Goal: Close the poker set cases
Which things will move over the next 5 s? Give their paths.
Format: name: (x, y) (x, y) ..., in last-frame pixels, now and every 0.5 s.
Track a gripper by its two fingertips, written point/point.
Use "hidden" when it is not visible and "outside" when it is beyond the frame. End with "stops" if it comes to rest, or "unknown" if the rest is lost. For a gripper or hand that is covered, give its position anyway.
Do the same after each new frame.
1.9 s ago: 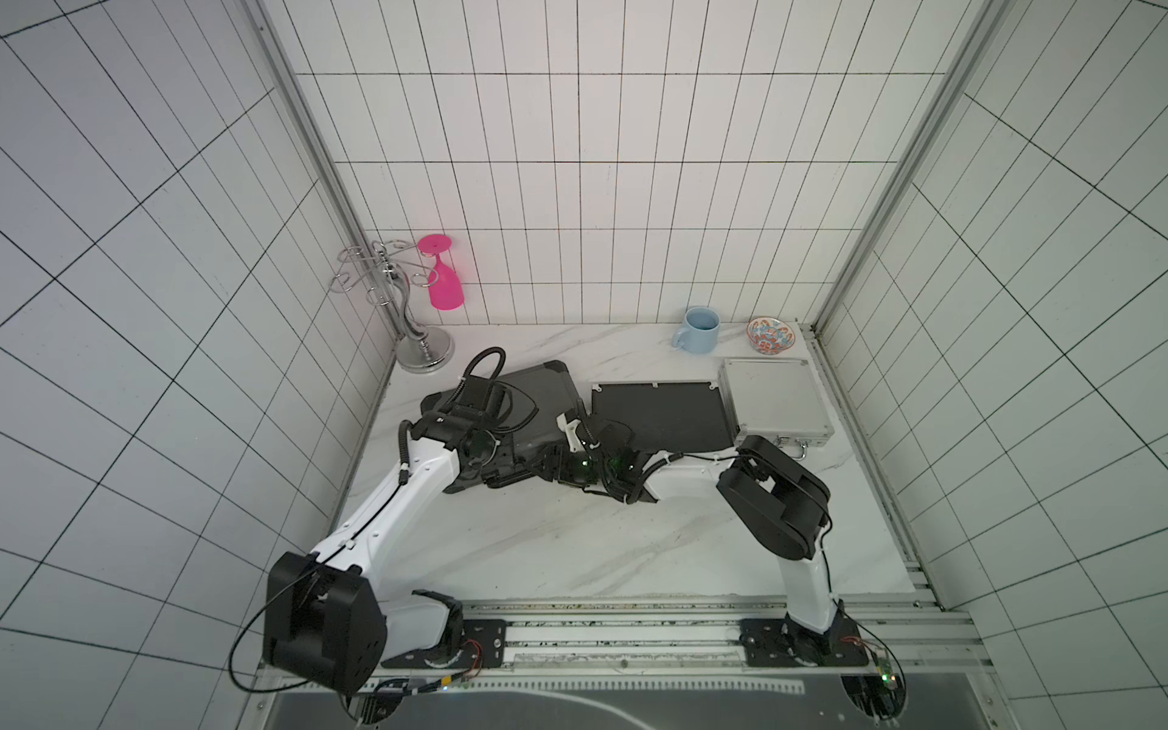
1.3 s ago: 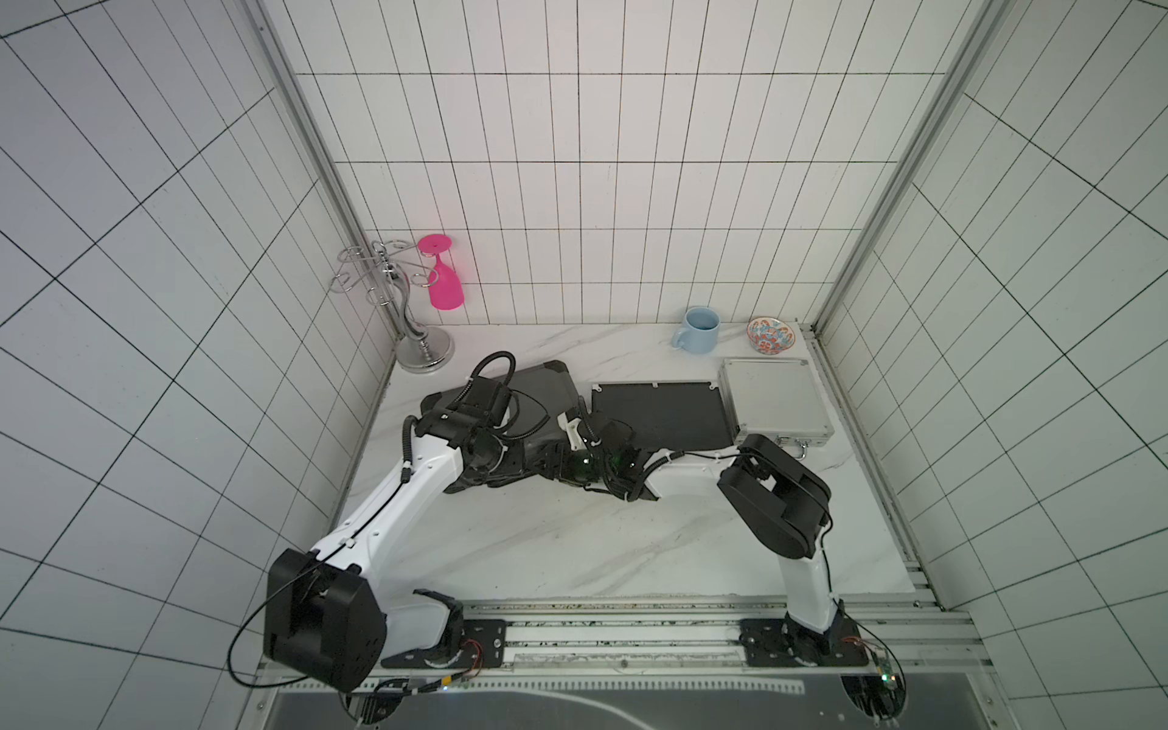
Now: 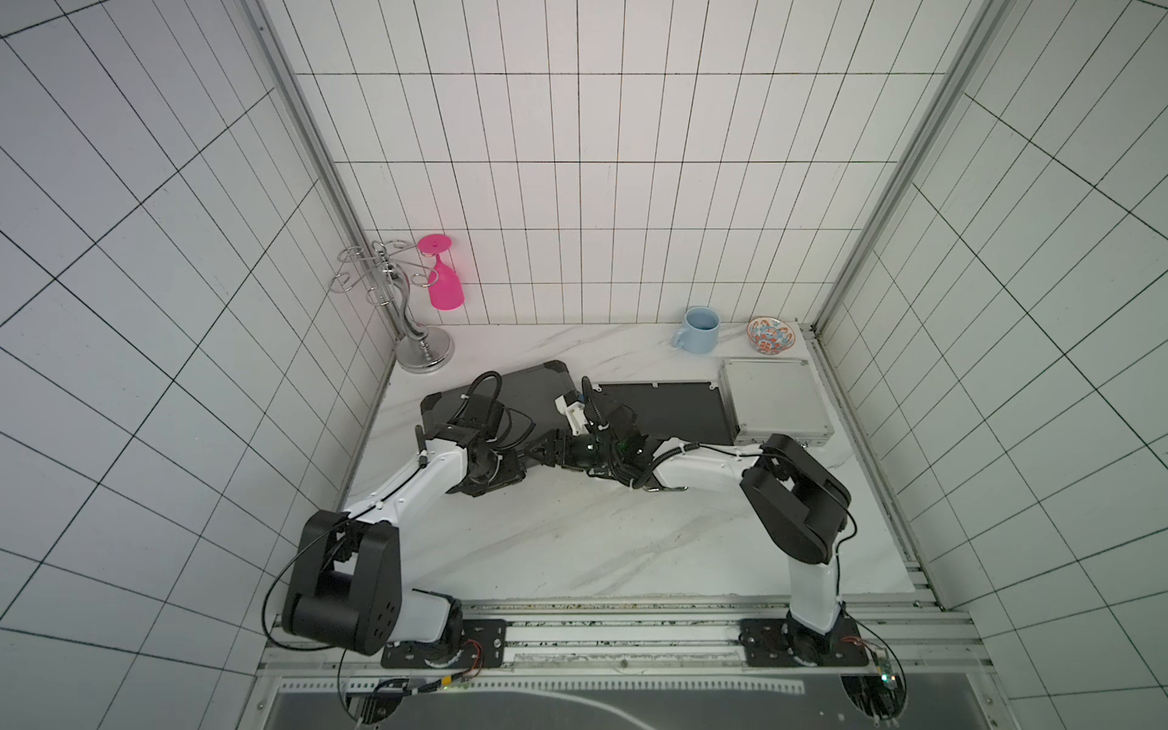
robot's left gripper: (494, 484)/(517, 476) (490, 485)/(513, 476) (491, 488)/(513, 477) (491, 488)/(514, 477) (491, 488)/(513, 477) (491, 488)/(514, 477) (491, 488)/(514, 477) (489, 471)/(510, 460) (495, 452)/(518, 443) (488, 460)/(512, 451) (490, 461)/(513, 451)
robot's right gripper: (526, 448)/(544, 452) (549, 448)/(550, 448) (536, 494)/(537, 494) (524, 482)/(525, 481) (521, 473)/(523, 473) (519, 474)/(520, 474) (519, 475)/(520, 474) (533, 466)/(534, 466) (528, 465)/(537, 463) (529, 463)/(531, 462) (524, 466)/(525, 465)

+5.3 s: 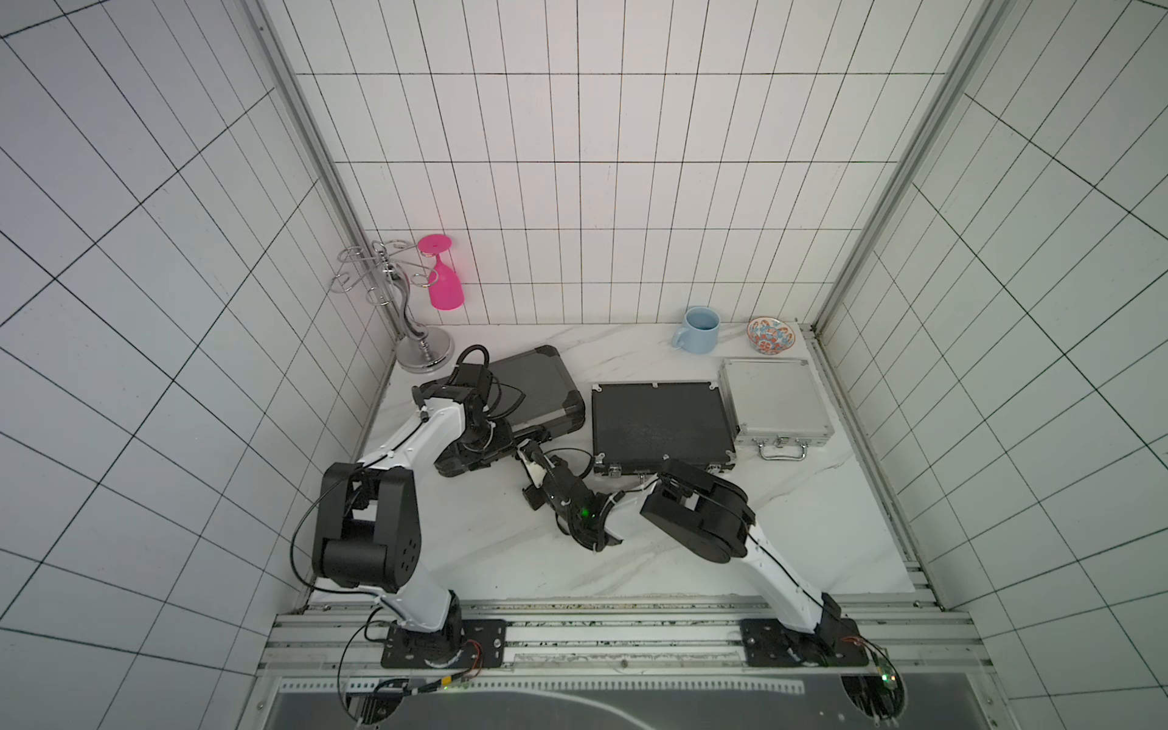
robot's left gripper: (490, 462)/(513, 451) (491, 465)/(513, 453) (485, 456)/(507, 444) (482, 450)/(507, 436) (478, 439)/(499, 417) (479, 443)/(500, 420) (478, 442)/(499, 421) (479, 443)/(499, 422) (479, 443)/(498, 422) (479, 443)/(498, 423) (483, 434)/(502, 415)
robot's right gripper: (522, 463)/(523, 462) (522, 462)/(523, 461) (517, 457)/(518, 456) (516, 454)/(517, 453) (519, 446)/(520, 445) (523, 451)/(525, 450) (515, 455)/(516, 454) (518, 453)/(519, 453) (517, 452)/(518, 451) (516, 450)/(517, 449) (508, 439)/(509, 439)

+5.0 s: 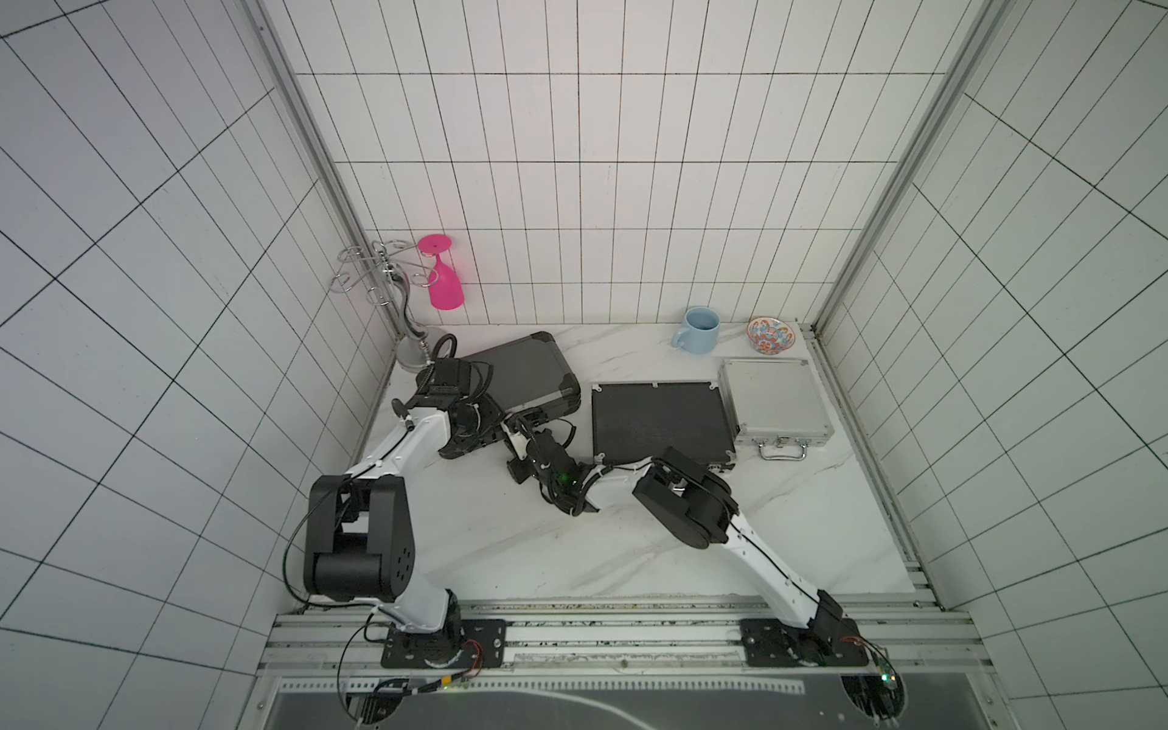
dark grey poker case: (498, 391) (498, 391) (498, 391) (498, 391) (498, 391) (498, 391) (498, 391) (502, 397) (504, 410) stops
robot's left gripper: (483, 434)/(502, 415) (484, 438)/(504, 419) (489, 432)/(511, 415) (511, 410)/(537, 405) (535, 431)/(559, 429) (537, 430)/(554, 428) (537, 431)/(550, 429) (535, 446)/(548, 446) (532, 468)/(545, 469) (525, 474)/(547, 474) (539, 419)/(577, 417)
robot's right gripper: (508, 439)/(509, 439) (528, 431)/(529, 430) (559, 407)/(561, 406) (575, 416)/(602, 404) (615, 374)/(645, 368) (620, 378)/(650, 372) (623, 380)/(652, 374) (632, 379)/(663, 373) (656, 377)/(688, 374) (673, 382)/(705, 381) (698, 382)/(733, 384)

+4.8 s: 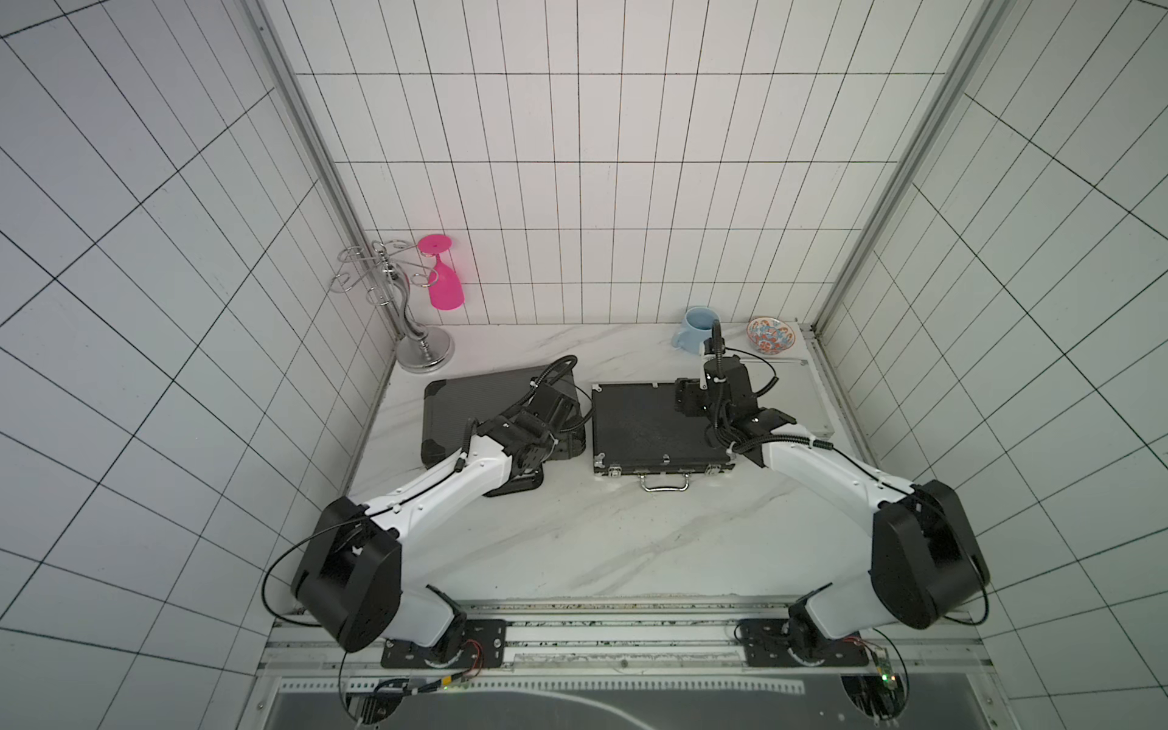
robot's left gripper: (533, 437)/(564, 436) (559, 410)/(592, 409) (570, 408)/(602, 409) (571, 405)/(602, 406) (573, 410)/(604, 411) (573, 409)/(604, 409) (573, 406)/(604, 407) (573, 405)/(604, 405) (548, 393)/(580, 389) (500, 384)/(542, 373) (459, 395)/(505, 384)
robot's right gripper: (678, 383)/(712, 383) (758, 406)/(781, 414) (786, 424)/(802, 433) (779, 441)/(797, 453) (768, 439)/(789, 453) (766, 437)/(787, 453) (762, 432)/(783, 450) (770, 418)/(791, 436) (742, 410)/(776, 426) (726, 399)/(768, 408) (733, 395)/(778, 402)

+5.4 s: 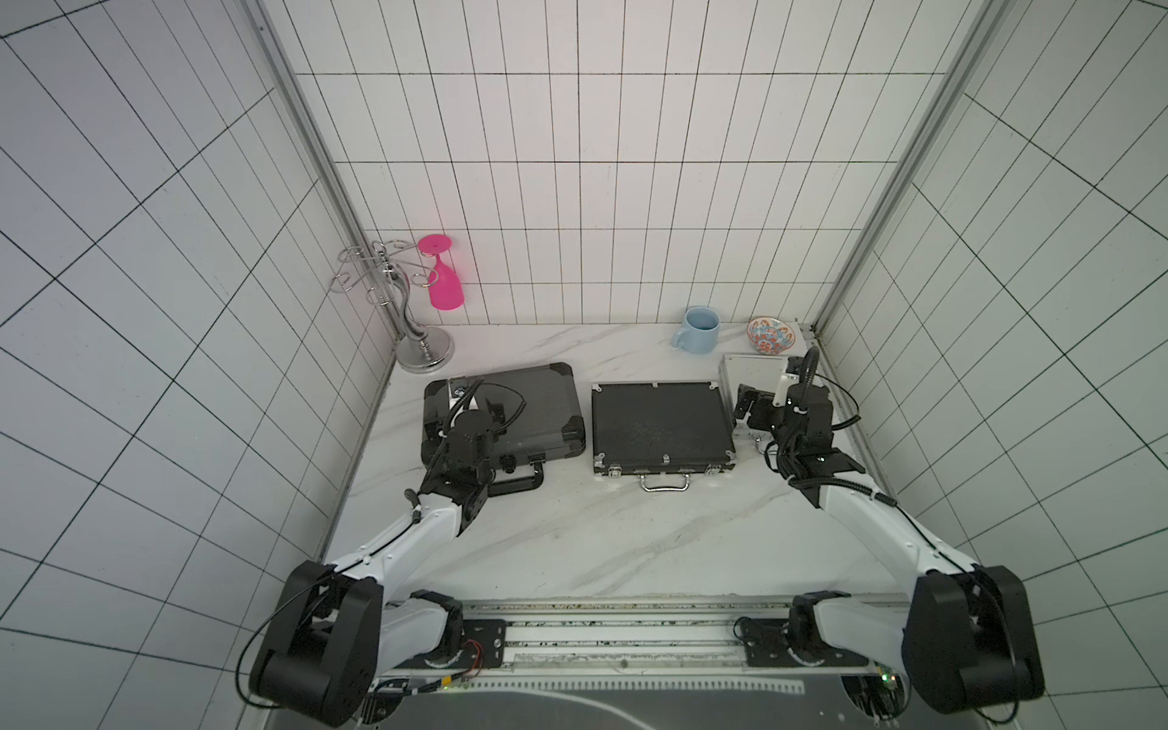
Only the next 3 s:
robot's left gripper: (436, 408)/(483, 398) (416, 425)/(462, 412) (426, 423)/(470, 413) (452, 407)/(495, 404) stops
robot's right gripper: (742, 387)/(787, 395) (747, 380)/(794, 388) (748, 380)/(795, 388) (752, 397)/(799, 405) (757, 411)/(805, 418) (750, 423)/(796, 426) (752, 425)/(799, 429)

